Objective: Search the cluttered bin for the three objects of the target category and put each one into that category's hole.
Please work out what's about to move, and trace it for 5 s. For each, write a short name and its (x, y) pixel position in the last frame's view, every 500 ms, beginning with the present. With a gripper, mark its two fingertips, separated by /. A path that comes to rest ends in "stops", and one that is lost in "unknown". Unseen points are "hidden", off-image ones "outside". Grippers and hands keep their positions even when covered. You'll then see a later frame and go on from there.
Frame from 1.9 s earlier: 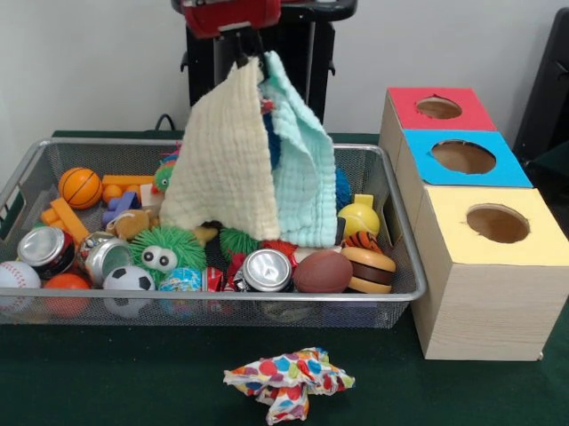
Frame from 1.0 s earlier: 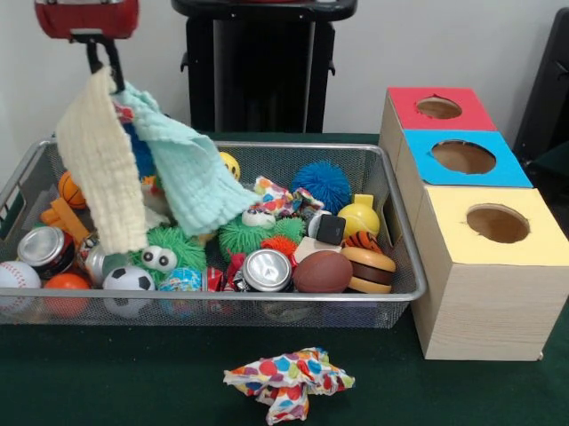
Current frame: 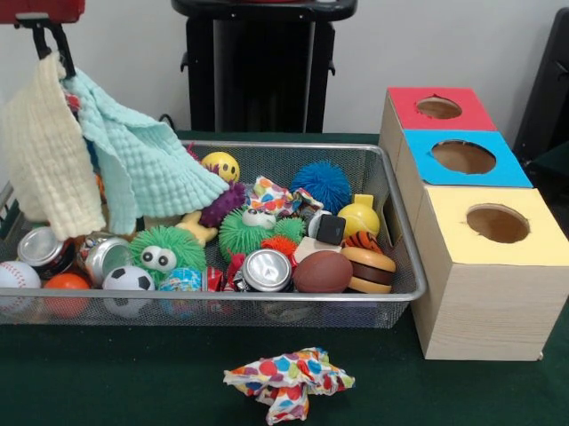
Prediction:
cream cloth: (50, 149) (54, 152) (58, 160) (58, 191) (62, 190) stops
mint green cloth: (141, 158) (144, 160) (148, 166) (157, 185) stops
blue and red toy: (85, 139) (90, 142) (96, 152) (104, 198) (109, 201) stops
gripper: (53, 78)/(53, 78) (59, 80)/(58, 80) (65, 84)/(64, 84) (89, 88)/(54, 92) (122, 80)/(89, 87) (186, 96)/(153, 105) (268, 139)/(235, 147) (288, 170)/(259, 177) (260, 182)/(233, 187) (247, 191)/(220, 195) (248, 195)/(220, 200)

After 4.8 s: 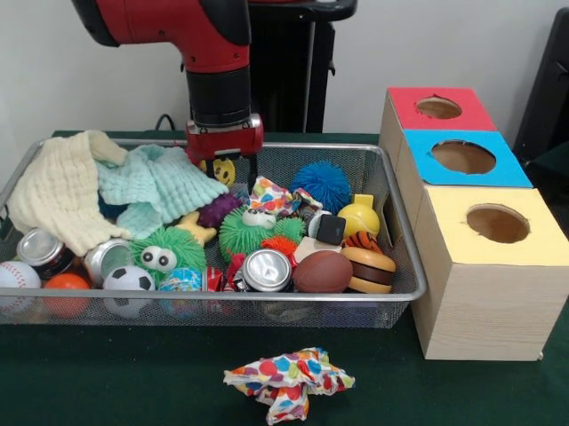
crumpled polka-dot paper: (282, 198) (292, 195) (308, 192) (293, 191) (276, 192) (277, 193) (276, 190) (269, 180) (271, 183) (276, 186) (283, 189)
gripper: (246, 196)/(219, 200) (257, 192)/(229, 197) (295, 180)/(268, 188) (318, 169)/(292, 177) (300, 171)/(276, 179) (259, 180)/(235, 185) (244, 189)/(220, 194) (236, 198)/(211, 202) (238, 199)/(213, 204) (246, 198)/(221, 205) (263, 195)/(238, 203)

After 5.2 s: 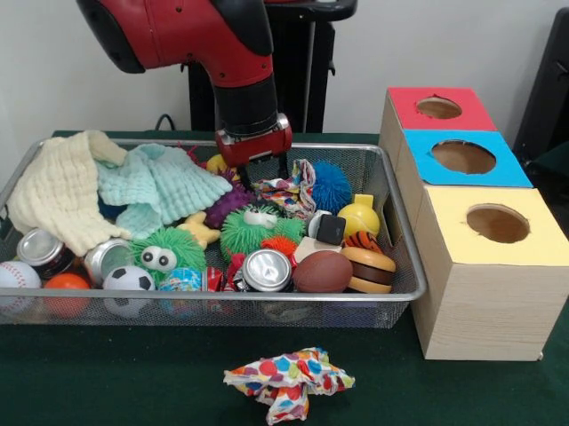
crumpled polka-dot paper: (287, 191) (294, 188) (297, 189) (296, 189) (278, 185) stops
yellow smiley ball: (224, 172) (232, 172) (230, 172) (229, 172) (220, 173) (215, 165) (219, 162) stops
gripper: (280, 191)/(256, 200) (295, 190)/(272, 199) (288, 201)/(268, 210) (280, 201)/(261, 209) (239, 207)/(239, 207) (233, 190)/(233, 190) (247, 140)/(247, 140) (271, 120)/(271, 120) (301, 120)/(273, 128) (317, 147)/(287, 155) (310, 157)/(280, 163)

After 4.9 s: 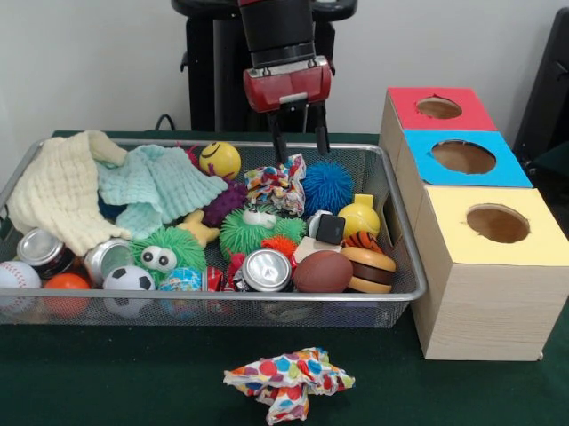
crumpled polka-dot paper: (276, 185) (276, 185) (276, 185) (276, 185) (278, 182) (280, 180) (283, 181) (288, 180) (289, 178) (276, 185) (276, 185)
gripper: (318, 153)/(288, 160) (297, 160)/(269, 165) (277, 169)/(251, 172) (260, 170)/(233, 172) (250, 189)/(224, 192) (262, 200)/(236, 204) (265, 197)/(238, 203) (269, 196)/(269, 196) (280, 183)/(280, 183) (275, 163)/(275, 163) (268, 152)/(262, 153)

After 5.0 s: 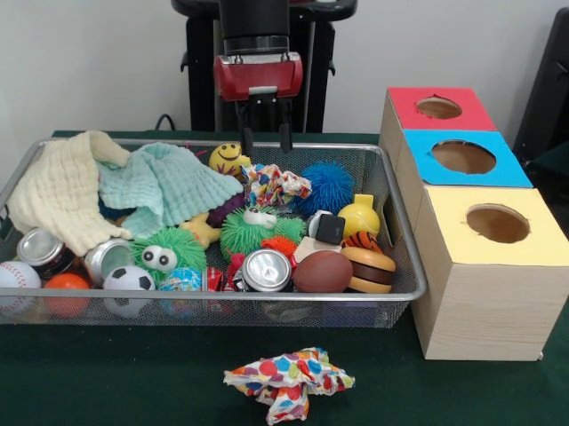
crumpled polka-dot paper: (276, 185) (276, 185) (276, 185) (281, 185) (282, 185) (291, 183) (278, 173) (244, 161) (195, 146) (158, 143) (158, 201)
gripper: (276, 151)/(254, 154) (276, 155)/(245, 159) (269, 160)/(241, 162) (281, 172)/(254, 175) (287, 170)/(262, 174) (291, 168)/(291, 168) (289, 160)/(289, 160) (241, 136)/(241, 136) (191, 121)/(191, 121) (151, 116)/(151, 116) (155, 120)/(117, 114)

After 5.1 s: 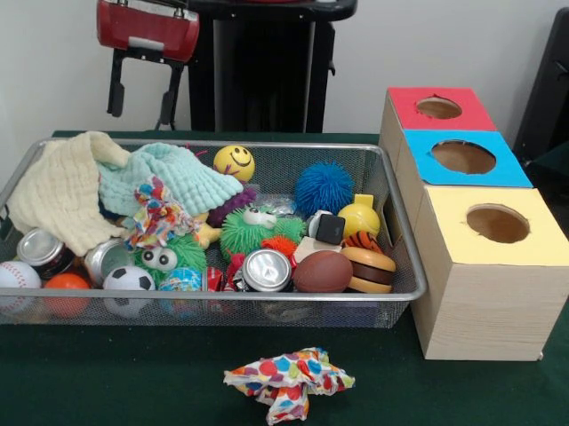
mint green cloth: (165, 186) (165, 186) (165, 186) (165, 186) (165, 186) (163, 186) (157, 185) (154, 185) (151, 185) (153, 185) (159, 185)
yellow smiley ball: (234, 164) (234, 164) (234, 164) (234, 164) (234, 164) (219, 168) (204, 174) (202, 173) (206, 171) (210, 172) (227, 177)
purple spiky ball: (232, 206) (232, 206) (232, 206) (232, 206) (232, 206) (228, 204) (222, 200) (219, 201) (217, 205) (218, 208) (221, 209)
gripper: (154, 120)/(116, 114) (167, 123)/(129, 120) (233, 139)/(198, 141) (300, 152)/(271, 156) (297, 158)/(270, 161) (268, 159)/(242, 160) (250, 168)/(224, 168) (250, 184)/(224, 184) (231, 194)/(203, 192) (241, 199)/(213, 198) (256, 201)/(228, 201)

